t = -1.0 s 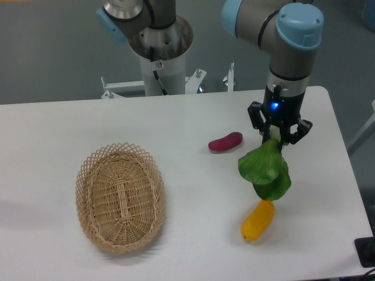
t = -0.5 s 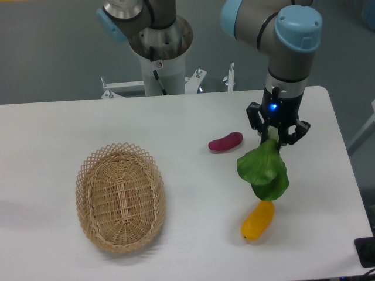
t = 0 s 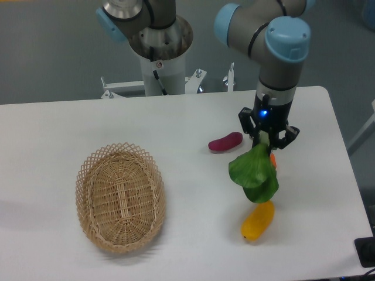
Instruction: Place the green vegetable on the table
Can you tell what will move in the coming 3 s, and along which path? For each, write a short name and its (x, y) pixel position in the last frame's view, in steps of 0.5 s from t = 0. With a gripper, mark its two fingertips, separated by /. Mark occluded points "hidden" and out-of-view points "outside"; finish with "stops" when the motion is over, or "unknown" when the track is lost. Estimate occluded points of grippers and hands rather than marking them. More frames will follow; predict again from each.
green leafy bok choy: (255, 171) (242, 186) (228, 207) (227, 209) stops
gripper: (270, 153)/(255, 146) (258, 167)/(244, 161) (248, 191)/(236, 183) (243, 195)/(227, 183) (258, 196)/(232, 178) (287, 179)/(255, 162) (302, 151)/(272, 130)

